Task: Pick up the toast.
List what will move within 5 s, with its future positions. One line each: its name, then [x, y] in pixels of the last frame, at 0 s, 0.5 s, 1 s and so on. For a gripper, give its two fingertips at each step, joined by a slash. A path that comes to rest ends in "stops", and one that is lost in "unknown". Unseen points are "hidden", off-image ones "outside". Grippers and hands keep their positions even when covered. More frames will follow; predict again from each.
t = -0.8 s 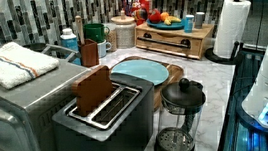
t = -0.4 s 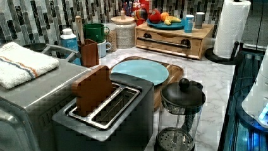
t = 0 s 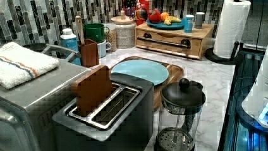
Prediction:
brown toast slice: [94, 92] [94, 92] [94, 92] [94, 92] [94, 92] [94, 92] [94, 92] [94, 92] [94, 92] [93, 91] [91, 84]
black gripper with blue fingers: [129, 20]/[132, 20] [126, 26]/[129, 26] [121, 33]/[124, 33] [101, 39]/[116, 39] [77, 40]/[106, 40] [67, 46]/[97, 46] [71, 61]/[98, 61] [83, 80]/[110, 82] [92, 83]/[105, 85] [95, 83]/[101, 84] [93, 75]/[98, 76]

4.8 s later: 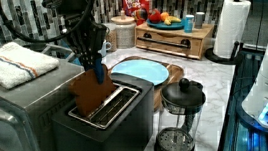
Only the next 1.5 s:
brown toast slice: [93, 91] [87, 75] [82, 51] [80, 16]
black gripper with blue fingers: [95, 82]/[101, 83] [89, 63]/[95, 64] [86, 52]/[91, 53] outside

